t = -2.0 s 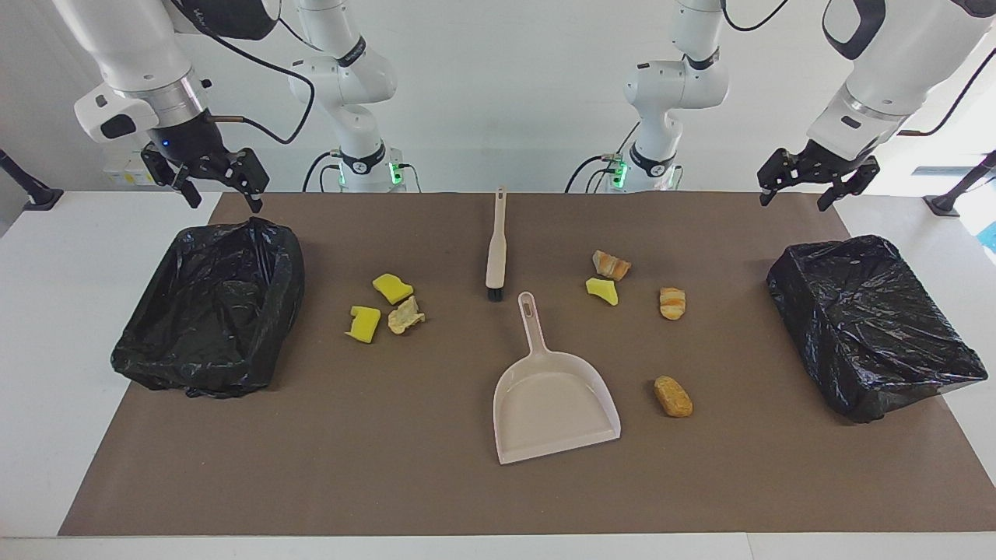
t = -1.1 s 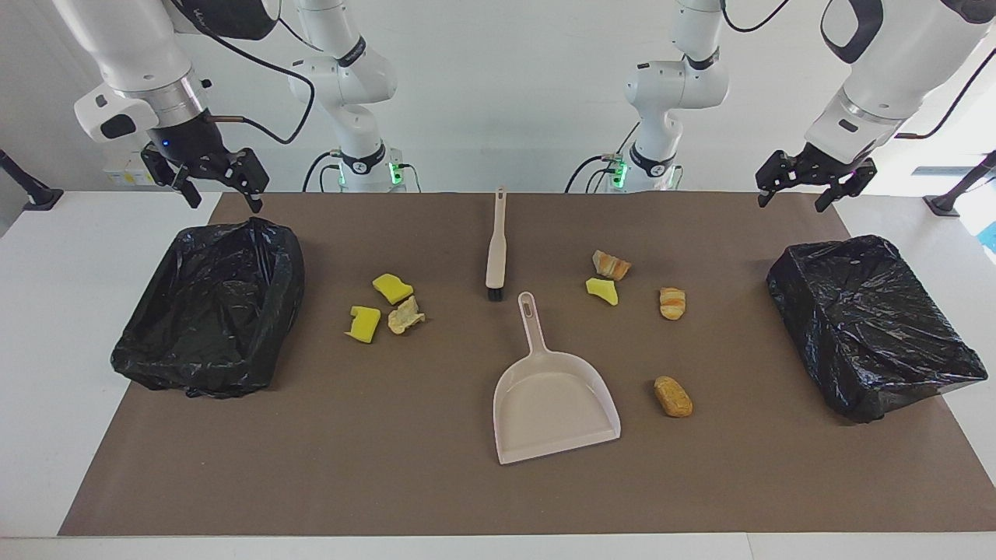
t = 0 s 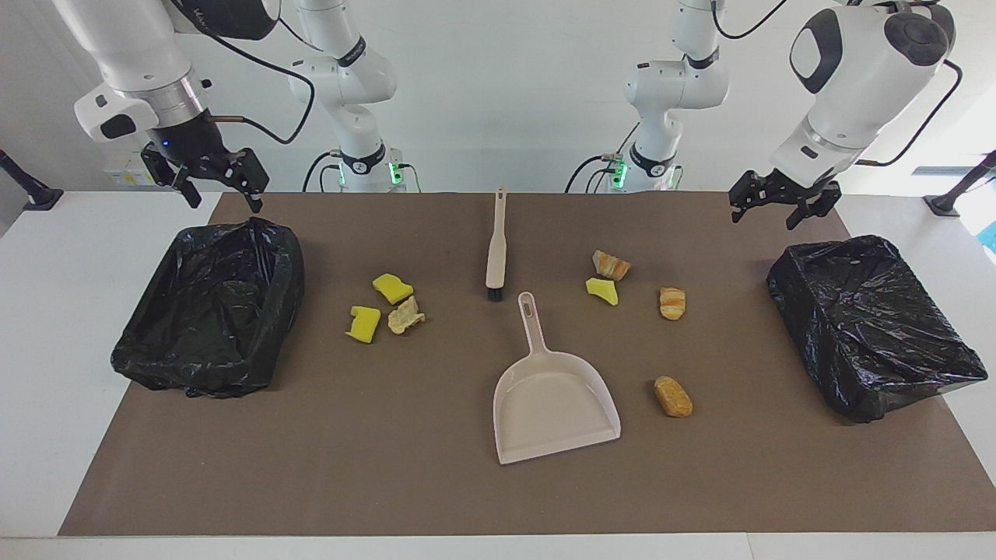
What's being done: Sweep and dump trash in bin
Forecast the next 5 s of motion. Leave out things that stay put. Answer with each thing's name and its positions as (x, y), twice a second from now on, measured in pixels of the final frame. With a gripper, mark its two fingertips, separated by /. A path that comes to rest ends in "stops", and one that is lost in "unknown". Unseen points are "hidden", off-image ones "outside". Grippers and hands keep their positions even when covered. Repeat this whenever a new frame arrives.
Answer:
robot's left gripper: (739, 218)/(789, 224) (680, 233)/(729, 242) (621, 242)/(667, 250) (566, 251)/(609, 257) (512, 234)/(552, 240) (486, 212)/(523, 219) (482, 210)/(518, 217) (482, 214)/(516, 220) (488, 217)/(510, 222) (494, 220)/(505, 222) (502, 217)/(513, 218)

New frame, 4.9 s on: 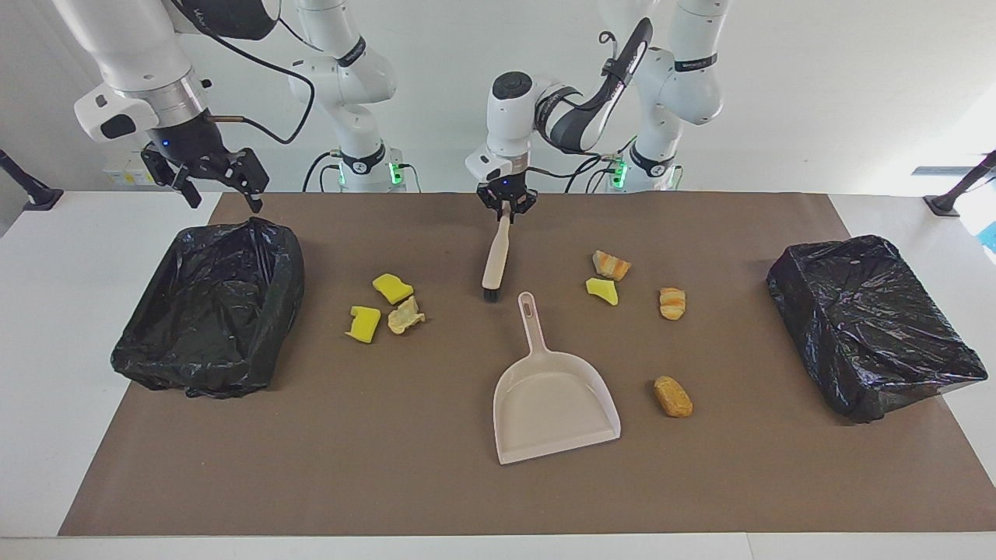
beige hand brush: (498, 252) (518, 240) (552, 247) (579, 252) (606, 262) (632, 276) (665, 300) (689, 338) (695, 383) (701, 394) (698, 394)
yellow sponge piece: (602, 291) (602, 291) (602, 291) (604, 291) (622, 296) (646, 308) stops
robot's left gripper: (499, 220)/(509, 221) (513, 201)/(524, 201) (544, 203)/(555, 201) (568, 210)/(580, 210) (602, 221)/(614, 222) (627, 231)/(638, 233) (653, 245)/(666, 246) (676, 292)/(689, 293) (686, 333)/(699, 334) (708, 343)/(722, 347) (712, 357)/(726, 362)

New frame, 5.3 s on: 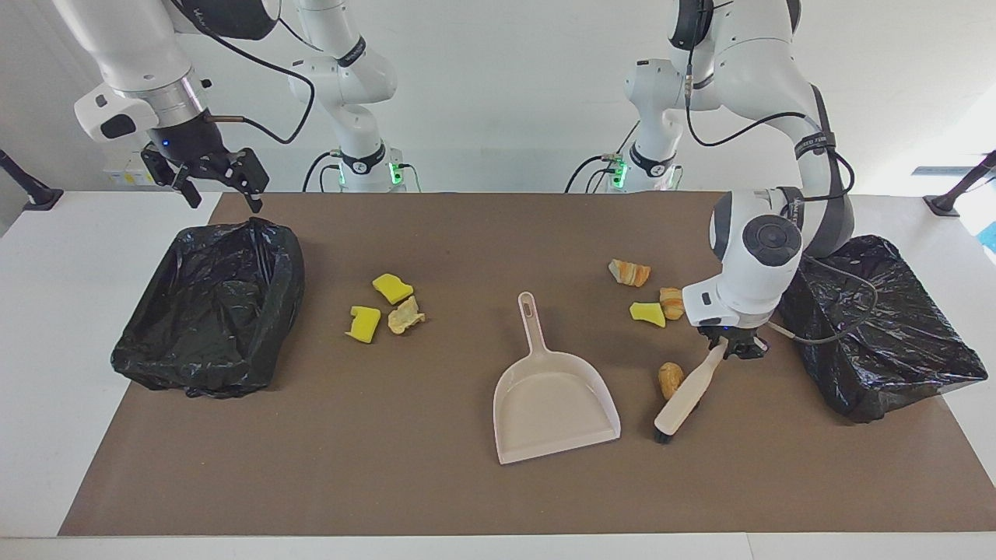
beige hand brush: (691, 390) (687, 361) (697, 339) (713, 334) (720, 338) (726, 340) (733, 342) (749, 342) (741, 321) (715, 302) (691, 325)
brown oval nugget: (671, 381) (659, 353) (655, 346) stops
robot's left gripper: (715, 347)/(727, 355) (721, 323)/(732, 332) (720, 296)/(730, 305) (747, 296)/(759, 304) (745, 298)/(757, 305) (745, 298)/(757, 305) (749, 298)/(762, 305) (764, 294)/(778, 300) (759, 268)/(772, 272) (719, 255)/(731, 258) (701, 289)/(714, 293)
robot's right gripper: (199, 204)/(255, 208) (199, 204)/(255, 208) (199, 204)/(255, 208) (199, 204)/(255, 208) (199, 204)/(255, 208) (199, 204)/(255, 208) (199, 204)/(255, 208) (199, 204)/(255, 208) (198, 204)/(255, 208) (216, 208)/(273, 209) (358, 270)/(410, 260)

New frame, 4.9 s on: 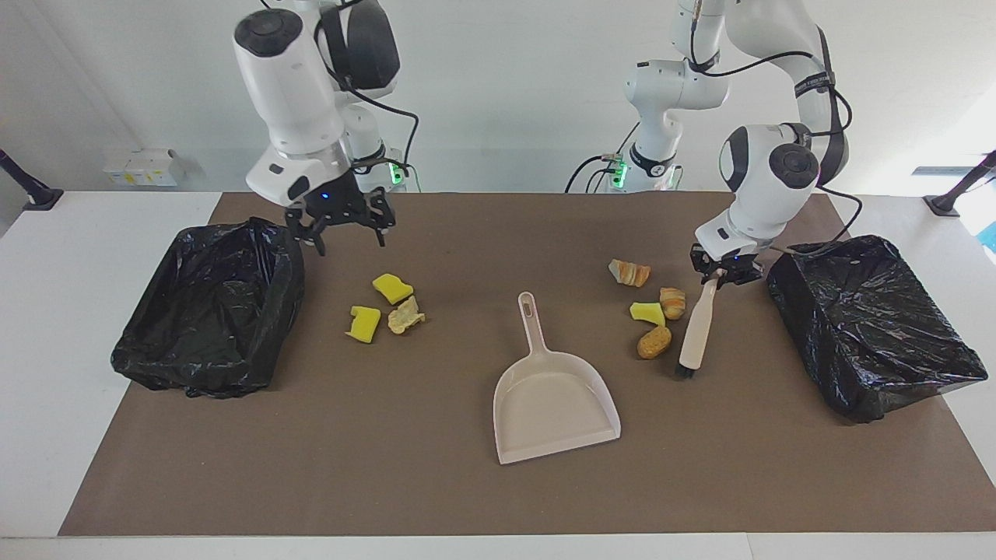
beige hand brush: (699, 325) (663, 327) (647, 302) (667, 300) (717, 297) (716, 280) (710, 275) (705, 271) (692, 264) (665, 266) (629, 272)
beige dustpan: (552, 397) (552, 397) (552, 397) (552, 397) (552, 397) (549, 393) (524, 359) (509, 305) (523, 284) (530, 286) (532, 288)
striped croissant piece: (629, 272) (629, 272) (629, 271) (629, 268) (629, 268) (629, 268) (629, 268) (629, 268) (629, 268) (624, 267) (601, 266)
yellow sponge piece: (647, 313) (644, 310) (637, 287) (638, 286) (638, 286) (638, 286) (638, 286) (638, 286) (638, 286) (625, 284) (591, 282)
small bread chunk: (672, 303) (672, 303) (672, 301) (672, 299) (672, 299) (672, 299) (672, 299) (672, 299) (671, 299) (651, 302) (617, 307)
brown oval nugget: (654, 342) (636, 333) (620, 304) (618, 302) (618, 302) (618, 302) (618, 302) (618, 302) (618, 302) (614, 302) (594, 302)
robot's left gripper: (705, 283)/(717, 287) (685, 289)/(695, 296) (682, 269)/(691, 278) (701, 265)/(710, 274) (739, 254)/(751, 260) (716, 232)/(728, 234) (703, 231)/(715, 230) (689, 233)/(700, 231) (678, 222)/(689, 221) (643, 233)/(653, 232) (614, 234)/(624, 234)
robot's right gripper: (327, 253)/(381, 244) (455, 297)/(501, 291) (504, 317)/(547, 308) (506, 329)/(545, 314) (512, 335)/(540, 324) (509, 339)/(523, 333) (449, 321)/(460, 309) (443, 285)/(446, 272) (461, 278)/(461, 266) (472, 278)/(474, 266) (474, 278)/(475, 266)

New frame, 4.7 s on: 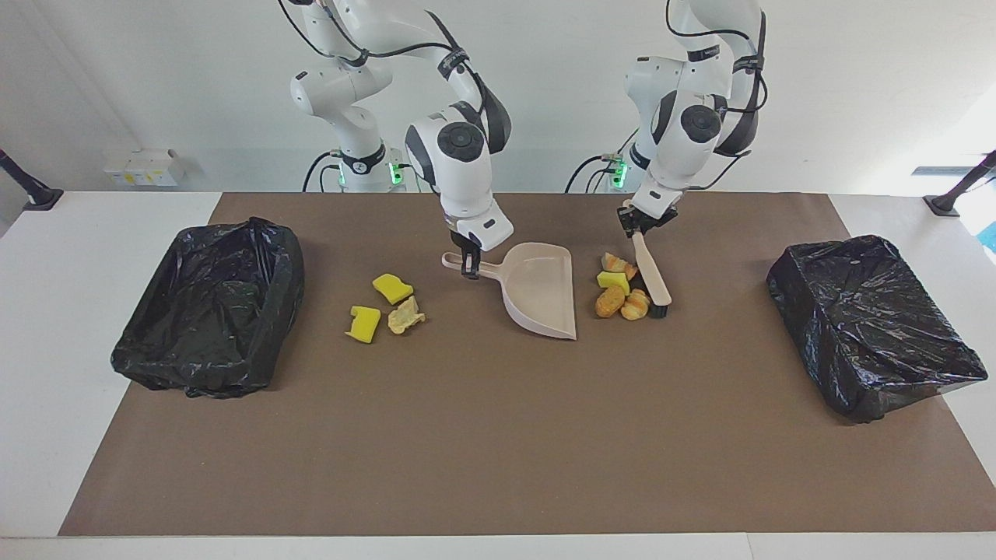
beige hand brush: (649, 271) (609, 273) (572, 277) (564, 275) (592, 269) (603, 264) (560, 243) (543, 235) stops
beige dustpan: (532, 288) (531, 288) (531, 288) (528, 290) (514, 294) (450, 280) (308, 263) (191, 244) (161, 248) (139, 250) (148, 243)
striped croissant piece: (619, 266) (584, 266) (560, 265) (553, 265) (543, 271) (485, 257) (354, 243) (251, 234) (251, 260) (252, 278) (252, 278)
yellow sponge piece: (613, 282) (571, 283) (534, 281) (518, 279) (505, 282) (443, 268) (306, 251) (199, 234) (202, 243) (208, 252) (218, 258)
small bread chunk: (635, 305) (599, 310) (562, 311) (536, 310) (522, 315) (455, 304) (306, 292) (193, 275) (198, 287) (211, 297) (233, 300)
brown oval nugget: (610, 302) (579, 302) (543, 300) (516, 298) (498, 302) (429, 288) (278, 272) (167, 249) (172, 257) (184, 269) (202, 285)
robot's left gripper: (629, 236)/(639, 235) (594, 234)/(604, 233) (546, 245)/(556, 244) (537, 243)/(548, 243) (568, 235)/(579, 233) (582, 226)/(592, 224) (540, 211)/(551, 210) (527, 204)/(537, 204) (527, 207)/(545, 206) (559, 249)/(593, 239) (621, 294)/(658, 283)
robot's right gripper: (474, 278)/(475, 266) (474, 278)/(475, 266) (473, 278)/(474, 266) (473, 278)/(474, 266) (455, 281)/(457, 269) (388, 261)/(393, 247) (237, 237)/(247, 224) (112, 206)/(125, 194) (62, 207)/(75, 196) (51, 213)/(61, 200) (38, 205)/(48, 192)

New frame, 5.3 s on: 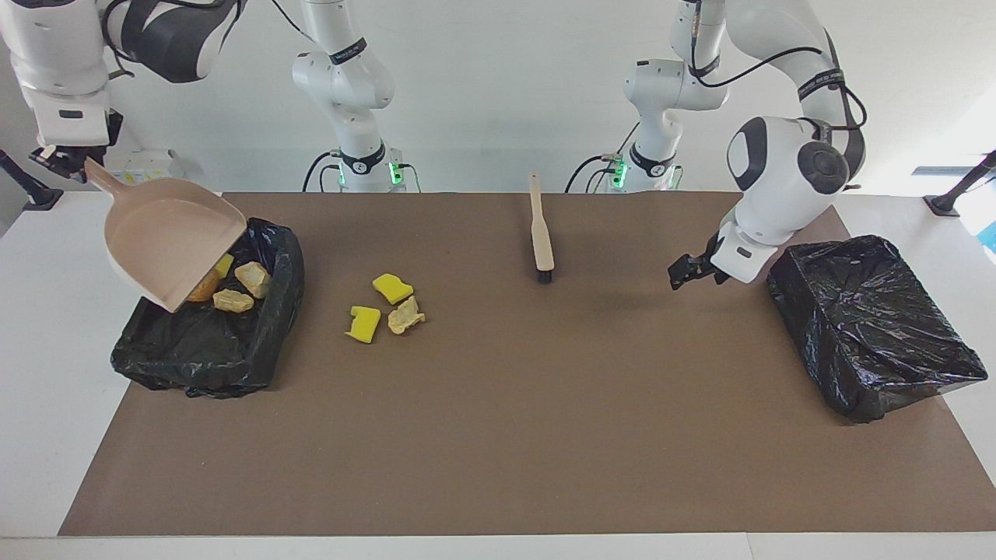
beige dustpan: (170, 233) (265, 277) (404, 312) (515, 347) (550, 364) stops
robot's left gripper: (676, 286)/(717, 281) (728, 269)/(772, 270) (744, 266)/(790, 266) (749, 239)/(798, 240) (751, 233)/(801, 235) (755, 224)/(807, 228) (740, 235)/(793, 241) (669, 284)/(720, 294) (587, 305)/(635, 312) (536, 307)/(579, 312) (520, 296)/(562, 299)
robot's right gripper: (78, 178)/(93, 166) (221, 200)/(240, 195) (383, 234)/(400, 232) (513, 279)/(529, 277) (532, 297)/(547, 296) (532, 304)/(549, 303) (500, 274)/(543, 272) (478, 234)/(520, 228) (509, 191)/(545, 187) (515, 190)/(547, 188) (529, 194)/(539, 193)

